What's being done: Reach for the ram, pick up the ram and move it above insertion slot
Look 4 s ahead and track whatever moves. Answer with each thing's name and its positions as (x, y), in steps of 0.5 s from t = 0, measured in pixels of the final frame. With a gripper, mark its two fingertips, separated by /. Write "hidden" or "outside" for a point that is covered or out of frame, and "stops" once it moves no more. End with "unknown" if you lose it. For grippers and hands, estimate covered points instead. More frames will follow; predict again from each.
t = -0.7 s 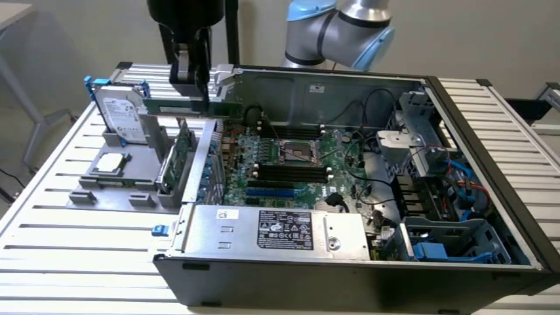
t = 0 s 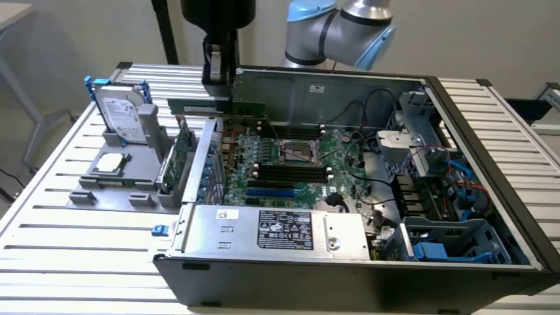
green RAM stick: (217, 108) (234, 108) (250, 108) (266, 108) (283, 108) (297, 111) (306, 112) stops
gripper: (229, 109)/(228, 110) (245, 108)/(245, 110) (262, 108)/(262, 110) (278, 108)/(278, 110) (294, 109)/(294, 111) (310, 111)/(310, 113) (317, 112)/(317, 114) stops

